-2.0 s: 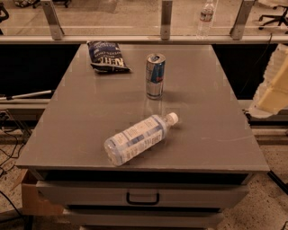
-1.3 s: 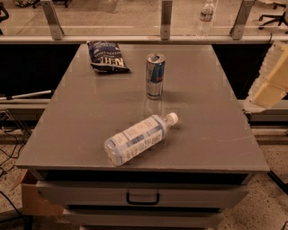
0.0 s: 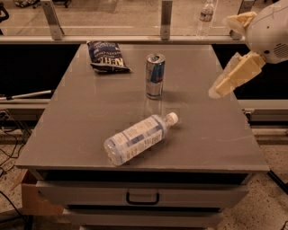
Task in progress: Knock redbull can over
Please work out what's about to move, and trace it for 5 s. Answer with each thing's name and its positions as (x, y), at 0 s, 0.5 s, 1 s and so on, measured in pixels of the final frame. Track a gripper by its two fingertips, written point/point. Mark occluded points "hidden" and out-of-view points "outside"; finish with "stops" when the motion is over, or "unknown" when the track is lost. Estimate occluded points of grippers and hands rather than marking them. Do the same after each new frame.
blue and silver Red Bull can: (155, 76) (155, 76) (155, 76) (155, 76) (155, 76) (155, 76) (155, 76) (155, 76) (155, 76) (156, 74) (159, 68)
robot gripper with yellow fingers: (212, 93)/(225, 21) (197, 91)/(213, 26) (179, 88)/(200, 34) (164, 87)/(188, 41) (156, 89)/(181, 48) (153, 91)/(178, 51) (151, 91)/(176, 53) (150, 90)/(175, 53) (148, 86)/(167, 56) (148, 79)/(161, 59) (152, 71)/(163, 55)

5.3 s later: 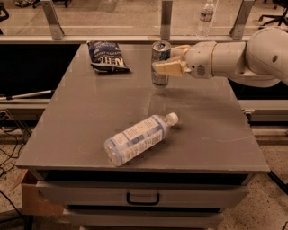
blue and silver Red Bull can: (161, 64) (168, 63) (179, 67) (183, 72) (183, 77) (177, 81) (171, 84) (167, 86) (163, 88) stops
robot gripper with yellow fingers: (154, 66)/(164, 53) (161, 65)/(170, 51) (174, 72)/(180, 56) (177, 78)/(183, 62) (178, 84)/(181, 68) (172, 88)/(175, 73) (166, 92)/(168, 77) (162, 94)/(163, 79) (158, 96)/(159, 81) (156, 97)/(158, 83) (158, 104)/(156, 73)

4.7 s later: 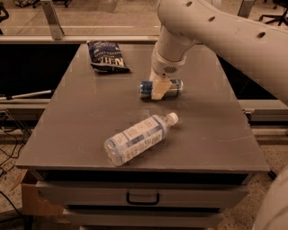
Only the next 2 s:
robot gripper with yellow fingers: (156, 98)/(157, 83) (160, 107)/(155, 69) (170, 108)/(165, 62) (182, 106)/(180, 60) (195, 103)/(195, 58)

